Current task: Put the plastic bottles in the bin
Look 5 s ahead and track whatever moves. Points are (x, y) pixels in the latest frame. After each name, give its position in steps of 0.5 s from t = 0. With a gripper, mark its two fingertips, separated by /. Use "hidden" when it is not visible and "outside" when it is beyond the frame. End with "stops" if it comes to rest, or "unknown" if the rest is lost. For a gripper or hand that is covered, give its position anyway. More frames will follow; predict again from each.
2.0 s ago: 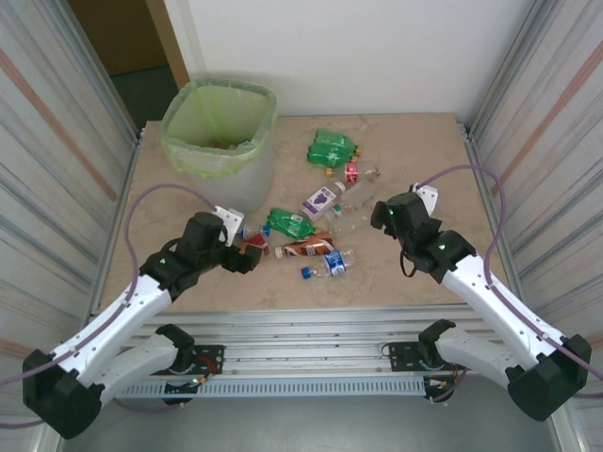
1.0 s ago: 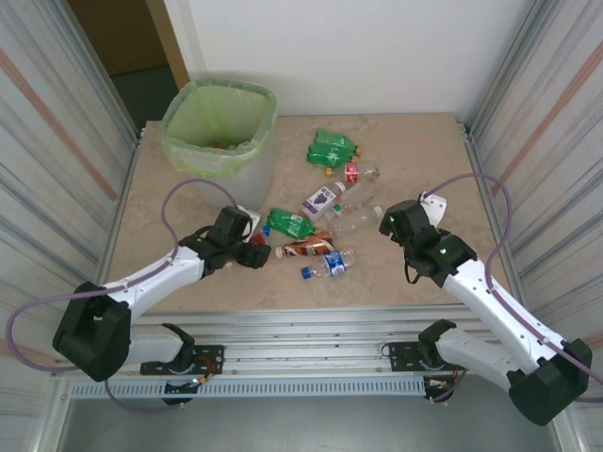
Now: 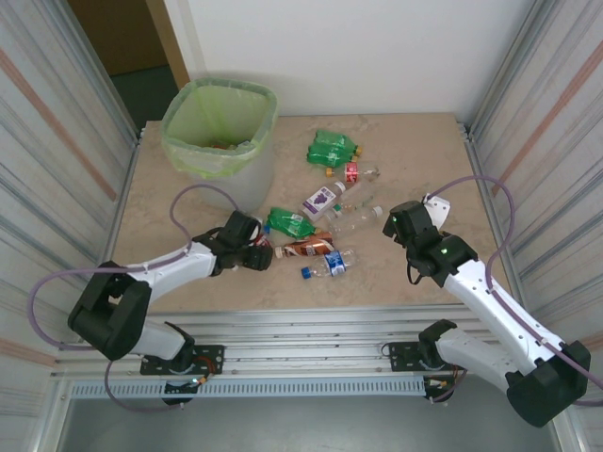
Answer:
red-labelled bottle: (253, 248) (256, 249) (260, 241) (263, 209) (252, 140) (230, 104) (215, 104) (217, 123) (220, 142) stops
robot's left gripper: (241, 248)/(266, 255) (243, 252)/(263, 257) (250, 252)/(266, 258) (254, 211)/(271, 218) (251, 148)/(271, 158) (211, 101)/(231, 107) (204, 106)/(222, 111) (198, 115)/(224, 121) (199, 110)/(226, 116) (193, 103)/(226, 112) (204, 150)/(239, 160)
robot's right gripper: (399, 219)/(433, 233) (398, 221)/(432, 235) (398, 223)/(432, 237) (399, 222)/(433, 237) (400, 221)/(433, 236) (400, 217)/(433, 232) (398, 213)/(431, 229) (397, 213)/(431, 229) (397, 213)/(430, 229) (389, 219)/(422, 234) (382, 224)/(415, 238)

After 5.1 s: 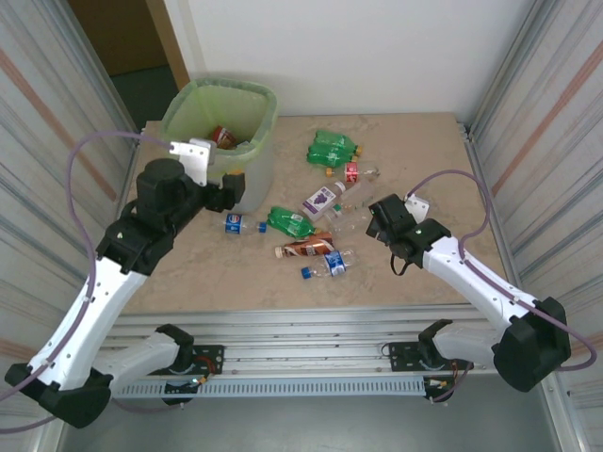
small blue-capped clear bottle: (239, 224) (239, 224) (239, 224) (239, 224) (240, 226) (240, 236) (224, 245) (199, 234) (163, 199) (156, 111) (183, 101)
robot's left gripper: (204, 164)/(238, 172) (200, 230)/(230, 223) (207, 243)/(226, 222) (217, 238)/(232, 215) (222, 237)/(236, 215) (224, 238)/(233, 223) (207, 246)/(215, 230) (175, 230)/(187, 215) (136, 193)/(153, 179) (129, 97)/(155, 89) (167, 43)/(194, 45)

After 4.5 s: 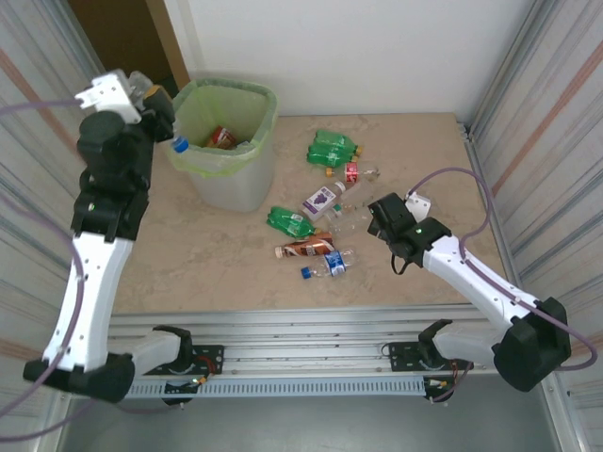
small blue-capped clear bottle: (156, 111) (183, 101) (204, 96) (204, 113) (204, 131) (204, 141) stops
robot's left gripper: (128, 98)/(154, 90) (166, 43)/(193, 45) (187, 67)/(209, 76) (188, 85)/(216, 99) (185, 83)/(219, 98) (198, 79)/(242, 96) (246, 134)/(283, 155) (278, 205)/(304, 229) (301, 248)/(324, 272) (312, 255)/(332, 278) (322, 255)/(342, 276)
robot's right gripper: (383, 222)/(417, 236) (387, 223)/(421, 238) (387, 222)/(420, 238) (385, 223)/(418, 239) (385, 223)/(418, 239) (396, 221)/(429, 238) (413, 219)/(445, 240) (417, 225)/(448, 247) (413, 229)/(444, 249) stops

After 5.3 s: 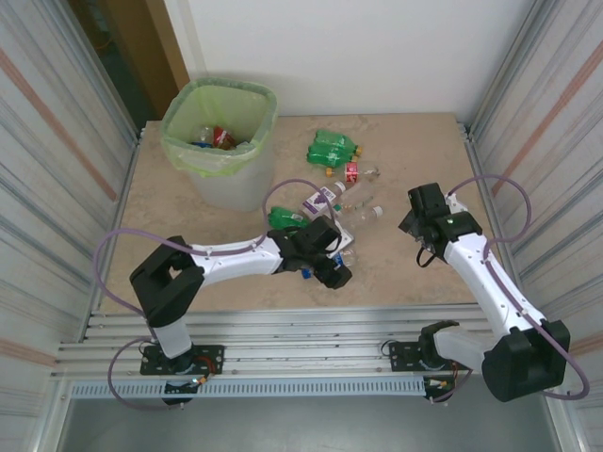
blue-labelled clear bottle: (330, 265) (330, 265) (330, 265) hidden (333, 266) (336, 275) (329, 244) (322, 214) (259, 139) (220, 108) (210, 128)
robot's left gripper: (325, 254)/(345, 275) (331, 255)/(349, 277) (334, 254)/(350, 279) (340, 248)/(356, 274) (341, 256)/(355, 281) (342, 265)/(350, 281) (350, 255)/(358, 270) (327, 192)/(340, 207) (251, 104)/(269, 115) (210, 79)/(228, 87) (200, 97)/(223, 107)
robot's right gripper: (415, 225)/(445, 245) (417, 224)/(447, 246) (417, 226)/(447, 247) (417, 228)/(447, 249) (417, 228)/(447, 249) (418, 229)/(448, 250) (420, 228)/(449, 250) (420, 227)/(450, 250) (417, 226)/(446, 249) (401, 228)/(431, 248) (393, 230)/(423, 249)

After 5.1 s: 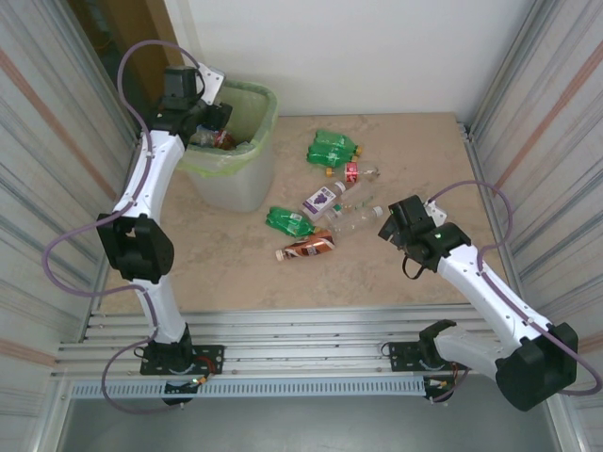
blue-labelled clear bottle: (209, 135) (218, 142) hidden (220, 143) stops
robot's left gripper: (199, 97)/(223, 108) (195, 91)/(223, 103) (205, 90)/(244, 111) (252, 156)/(284, 182) (283, 202)/(308, 229) (300, 237)/(320, 259) (311, 232)/(328, 253) (306, 239)/(320, 258) (310, 243)/(322, 260) (307, 253)/(318, 268) (303, 252)/(313, 264)
robot's right gripper: (392, 230)/(423, 248) (395, 229)/(426, 247) (398, 228)/(429, 247) (405, 226)/(436, 246) (410, 226)/(440, 247) stops

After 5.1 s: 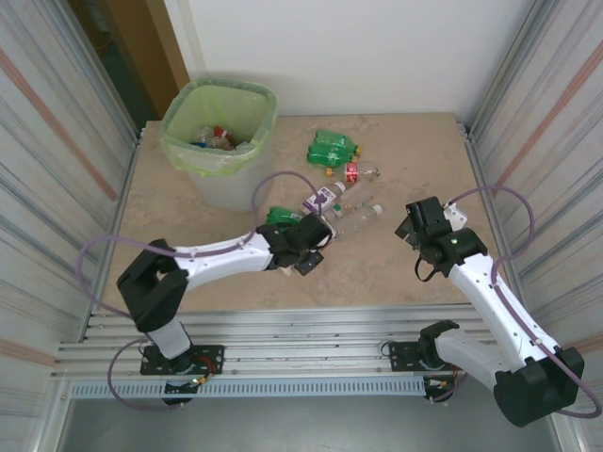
brown coffee bottle: (307, 247) (303, 187) (259, 102) (232, 99) (221, 115) (224, 127) (222, 133) stops
white-capped clear bottle: (355, 221) (355, 221) (355, 221) (355, 221) (355, 221) (355, 221) (355, 221) (355, 221) (355, 221) (361, 226) (367, 228)
robot's left gripper: (303, 246)/(313, 257) (298, 192)/(311, 204) (248, 93)/(266, 102) (218, 96)/(234, 101) (211, 115)/(226, 118) (209, 117)/(232, 121) (203, 110)/(229, 114) (186, 118)/(223, 124) (188, 159)/(222, 162) (199, 179)/(229, 178) (199, 181)/(229, 180)
robot's right gripper: (411, 228)/(441, 250) (393, 228)/(424, 247) (379, 231)/(411, 246) (372, 228)/(403, 243) (364, 227)/(395, 241) (355, 220)/(385, 235) (346, 218)/(376, 233) (342, 217)/(370, 233) (339, 216)/(365, 231) (345, 225)/(367, 238) (349, 229)/(371, 240)

